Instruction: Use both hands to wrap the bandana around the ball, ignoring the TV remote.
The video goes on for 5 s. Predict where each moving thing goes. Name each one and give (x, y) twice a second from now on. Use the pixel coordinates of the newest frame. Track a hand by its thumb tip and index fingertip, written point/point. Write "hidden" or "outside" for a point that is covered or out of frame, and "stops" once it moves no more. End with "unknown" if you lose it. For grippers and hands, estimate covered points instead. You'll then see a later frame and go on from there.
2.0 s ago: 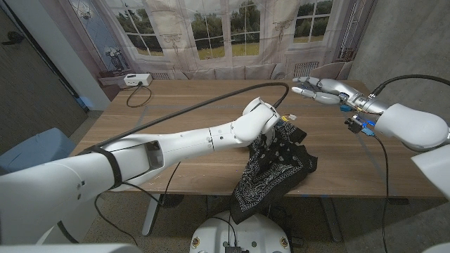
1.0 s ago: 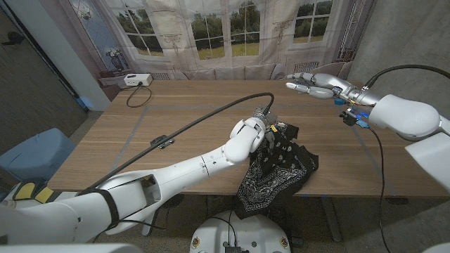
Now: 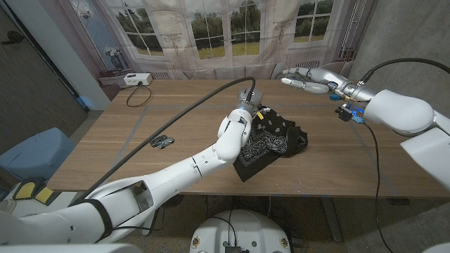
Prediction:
black paisley bandana: (267, 141) (272, 145) (276, 148) (275, 148) (275, 150) (275, 152) (275, 153) (275, 153) (274, 147) (269, 132) (267, 132)
left robot hand: (259, 117)/(261, 106) (267, 118)/(263, 108) (276, 124)/(268, 112) (282, 124)/(274, 112) (281, 136)/(278, 121) (275, 146)/(277, 127) (273, 148)/(278, 129) (274, 148)/(278, 129) (271, 131)/(271, 117) (260, 107)/(266, 98) (271, 106)/(270, 94)
right robot hand: (281, 80)/(283, 72) (278, 78)/(280, 70) (276, 76)/(278, 68) (276, 75)/(278, 67) (278, 75)/(280, 67) (281, 74)/(281, 67) (282, 74)/(283, 66) (281, 72)/(282, 65) stops

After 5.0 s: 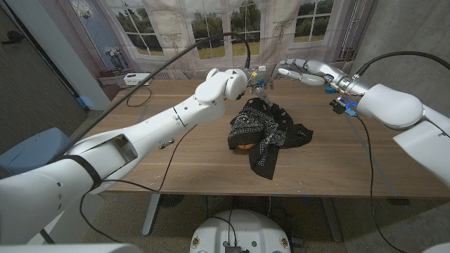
black paisley bandana: (267, 132) (266, 135) (266, 136) (264, 139) (265, 139) (265, 139) (260, 136) (266, 131) (270, 120) (285, 113) (285, 96)
small orange basketball: (245, 135) (245, 136) hidden hidden (241, 136) (241, 136) (242, 134) (250, 125) (260, 113) (273, 98) (277, 80)
left robot hand: (272, 106)/(270, 93) (271, 117)/(273, 102) (265, 124)/(269, 113) (257, 140)/(263, 124) (251, 149)/(258, 127) (248, 152)/(256, 128) (251, 145)/(254, 121) (258, 134)/(266, 113) (269, 122)/(274, 101) (284, 105)/(285, 80) (291, 84)/(287, 59)
right robot hand: (278, 70)/(280, 63) (280, 70)/(281, 62) (281, 72)/(281, 64) (282, 73)/(282, 66) (284, 74)/(283, 67) (282, 74)/(282, 67) (279, 73)/(280, 67) (280, 71)/(281, 65) (282, 70)/(282, 64) (287, 71)/(287, 65) (292, 72)/(290, 62)

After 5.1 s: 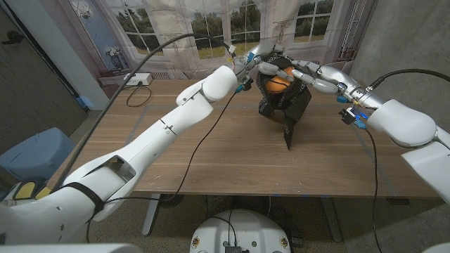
black paisley bandana: (284, 92) (282, 81) (289, 80) (287, 79) (257, 81) (238, 99) (233, 108) (226, 115) (219, 109) (209, 103) (208, 104)
small orange basketball: (278, 77) (277, 68) (284, 64) (282, 60) (250, 58) (235, 82) (228, 93) (222, 104) hidden hidden hidden
left robot hand: (292, 79)/(287, 56) (292, 72)/(286, 41) (300, 71)/(298, 32) (300, 68)/(297, 25) (267, 62)/(258, 31) (250, 82)/(237, 60) (241, 96)/(232, 73) (230, 112)/(228, 89) (219, 106)/(216, 83) (215, 99)/(214, 80) (216, 102)/(214, 86)
right robot hand: (292, 72)/(291, 62) (303, 63)/(304, 53) (324, 48)/(329, 31) (333, 43)/(342, 17) (328, 42)/(341, 12) (321, 43)/(333, 13) (317, 41)/(329, 12) (311, 39)/(323, 12) (306, 38)/(317, 13) stops

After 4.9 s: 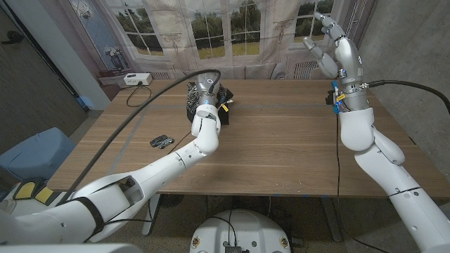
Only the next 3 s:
left robot hand: (216, 102)/(214, 86) (214, 102)/(210, 86) (215, 100)/(204, 84) (221, 95)/(206, 77) (231, 83)/(219, 66) (235, 67)/(224, 54) (240, 60)/(227, 49)
right robot hand: (304, 39)/(315, 13) (303, 39)/(313, 13) (300, 39)/(311, 13) (296, 39)/(308, 13) (293, 39)/(303, 14) (291, 38)/(296, 21) (291, 39)/(291, 27)

